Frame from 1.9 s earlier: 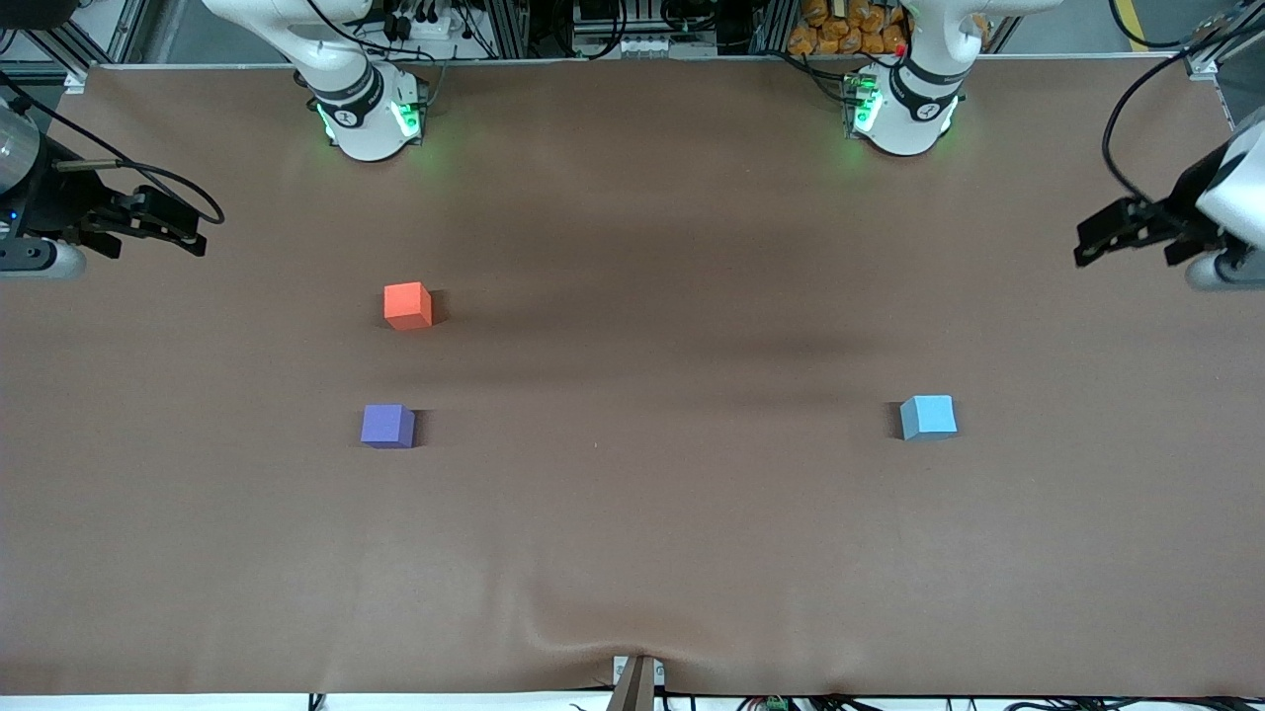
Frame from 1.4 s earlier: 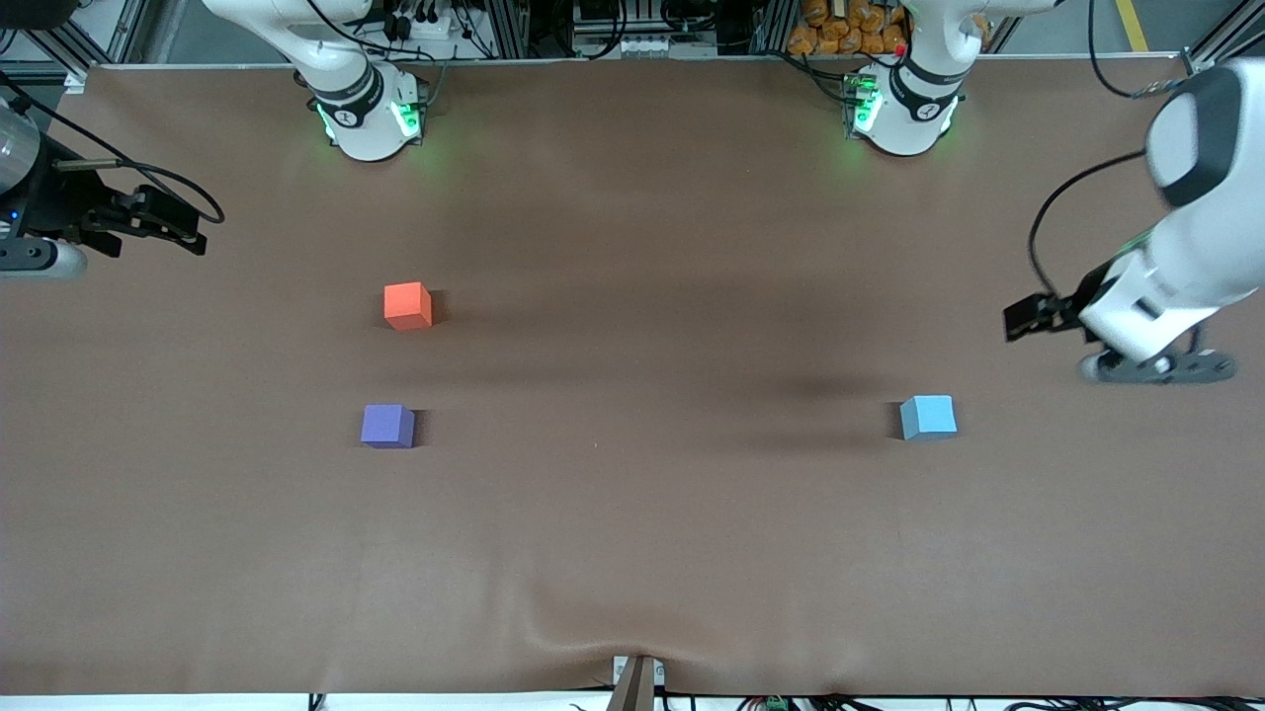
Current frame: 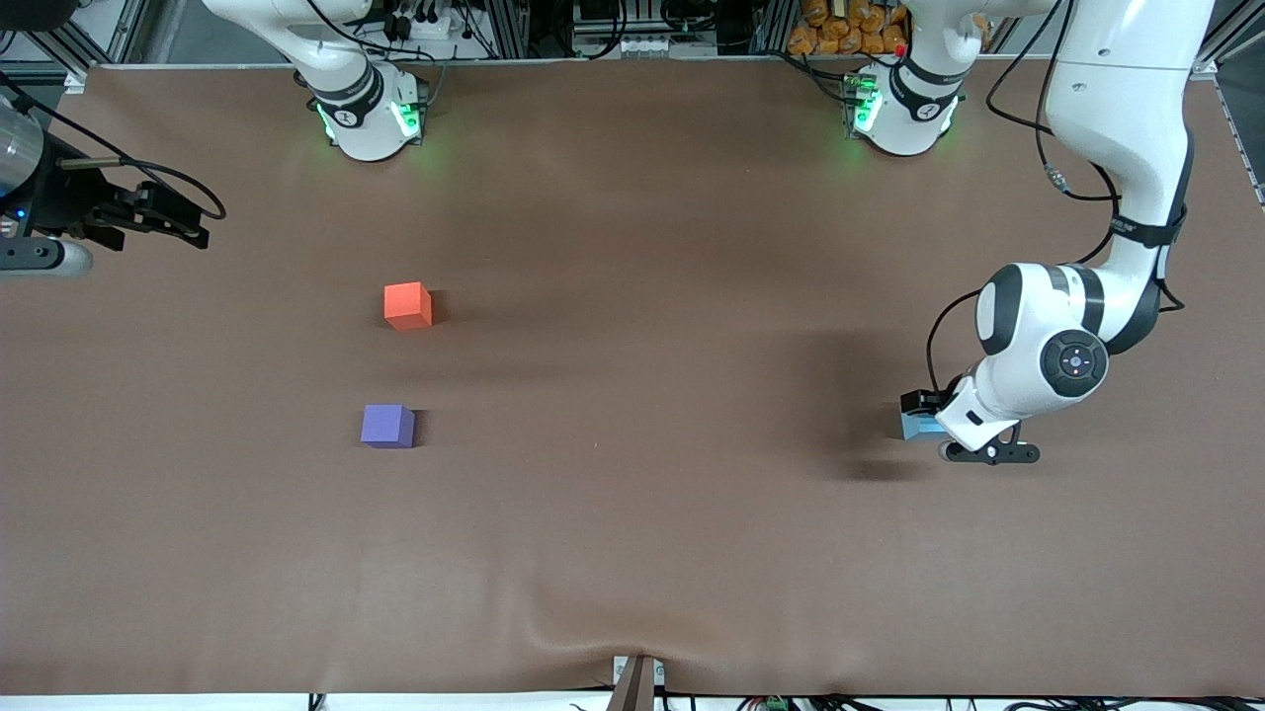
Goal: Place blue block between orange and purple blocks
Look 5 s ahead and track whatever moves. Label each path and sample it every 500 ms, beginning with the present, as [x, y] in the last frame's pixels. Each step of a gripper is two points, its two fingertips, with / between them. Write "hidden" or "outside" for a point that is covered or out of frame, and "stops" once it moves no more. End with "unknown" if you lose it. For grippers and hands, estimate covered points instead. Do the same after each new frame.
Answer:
blue block: [929, 417] [929, 417] [869, 424] [746, 420] [654, 400] [602, 380] [573, 367] [568, 361] stops
robot's left gripper: [912, 410]/[966, 411] [913, 414]/[954, 415] [878, 424]/[909, 427] [725, 404]/[756, 412] [643, 390]/[673, 399] [590, 363]/[618, 372] [555, 346]/[583, 352] [537, 346]/[592, 353] [754, 383]/[825, 366] [1016, 379]/[1091, 355] [1125, 324]/[1205, 304]
robot's right gripper: [127, 243]/[205, 241] [127, 243]/[205, 241] [128, 244]/[205, 242] [128, 244]/[206, 242] [120, 249]/[198, 241] [172, 283]/[247, 275] [233, 310]/[304, 303] [301, 322]/[368, 324] [398, 342]/[458, 354] [479, 351]/[533, 371] [517, 361]/[570, 375]

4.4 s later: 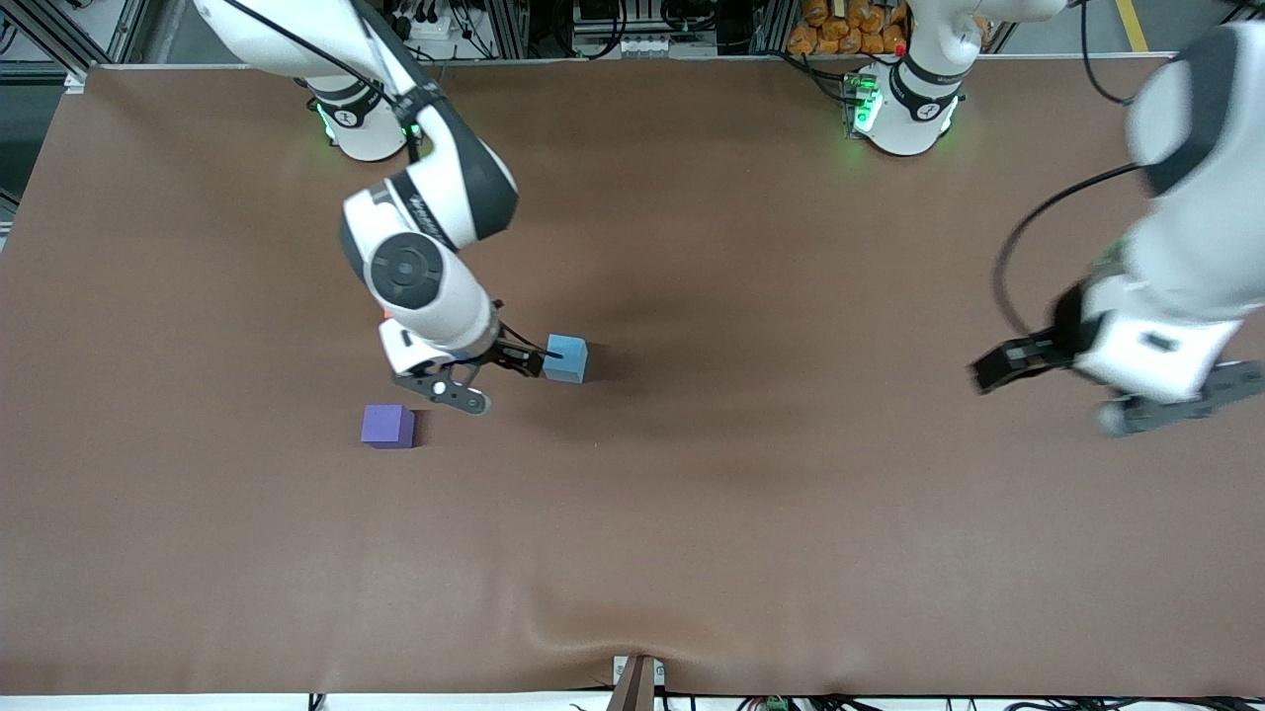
blue block: [565, 357] [565, 357] [565, 357] [565, 357] [562, 361] [522, 394] [433, 370] [395, 340] [396, 347] [395, 363] [397, 365]
robot's left gripper: [986, 385]/[1060, 361] [1116, 332]/[1196, 311] [1132, 264]/[1213, 247] [1108, 246]/[1187, 231] [1098, 255]/[1176, 241] [1097, 262]/[1176, 248] stops
robot's right gripper: [470, 350]/[524, 370] [511, 363]/[564, 378] [542, 352]/[594, 360] [529, 353]/[580, 360] [542, 355]/[573, 361] [505, 386]/[537, 395] [388, 359]/[422, 360] [373, 330]/[404, 330] [373, 342]/[403, 342] [371, 360]/[400, 360] [374, 364]/[402, 364]

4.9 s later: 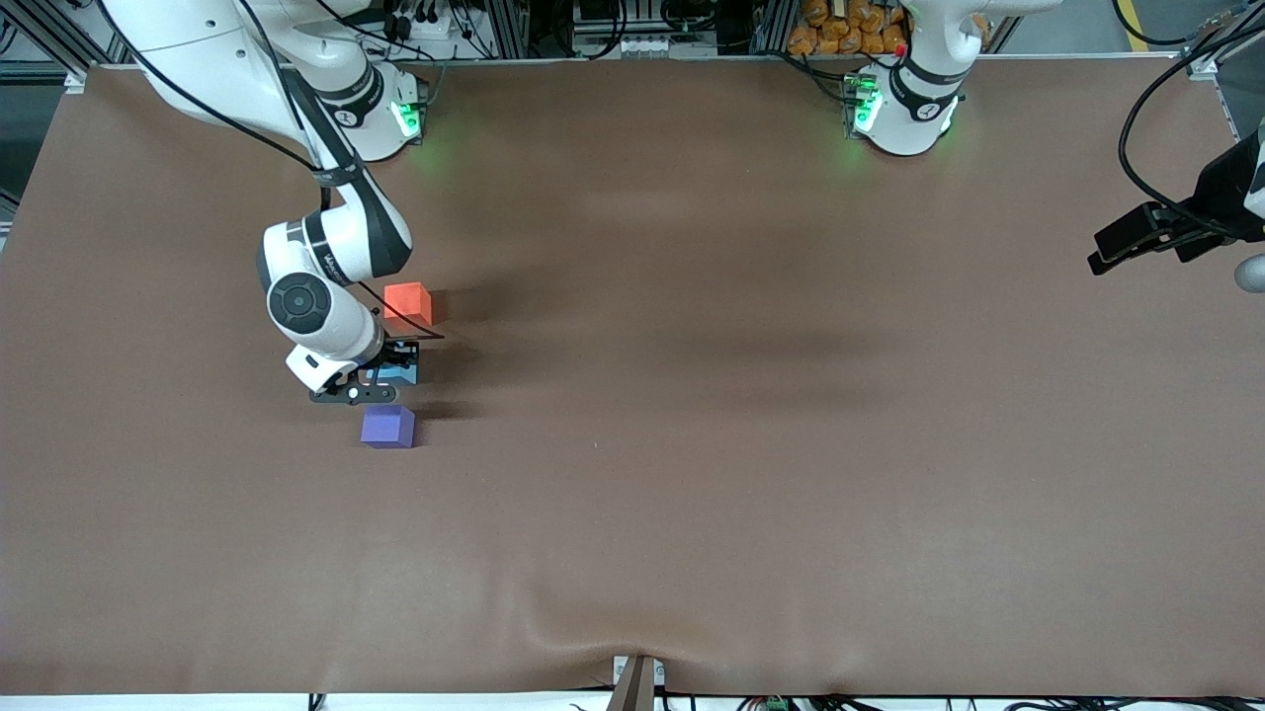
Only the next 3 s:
robot's right gripper: [373, 363]/[402, 363] [373, 364]/[407, 364] [347, 366]/[402, 366] [258, 360]/[323, 362] [157, 327]/[229, 324] [98, 260]/[181, 253] [65, 229]/[154, 222]

